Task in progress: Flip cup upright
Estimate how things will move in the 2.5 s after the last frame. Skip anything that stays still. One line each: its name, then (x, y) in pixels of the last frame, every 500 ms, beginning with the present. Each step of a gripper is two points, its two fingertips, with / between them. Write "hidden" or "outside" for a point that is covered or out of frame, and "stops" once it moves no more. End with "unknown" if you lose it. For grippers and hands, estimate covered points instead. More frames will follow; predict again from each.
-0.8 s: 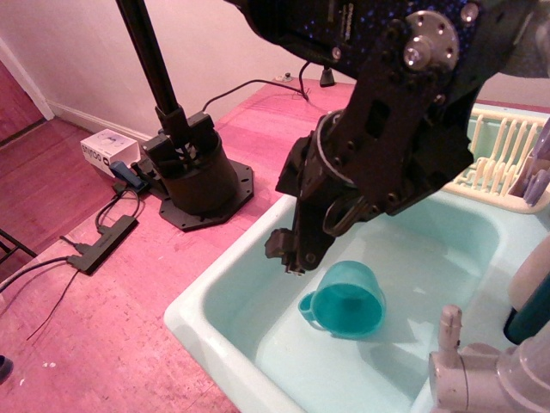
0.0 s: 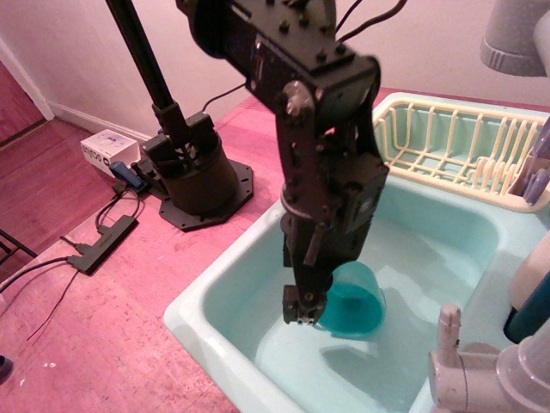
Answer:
teal plastic cup: (346, 300) (347, 295) (349, 284) (347, 289) stops
black robot gripper: (306, 320)/(290, 318) (332, 305)/(317, 298) (367, 272)/(348, 263) (360, 266)/(341, 266) (339, 261)/(316, 237) (336, 248)/(310, 209)

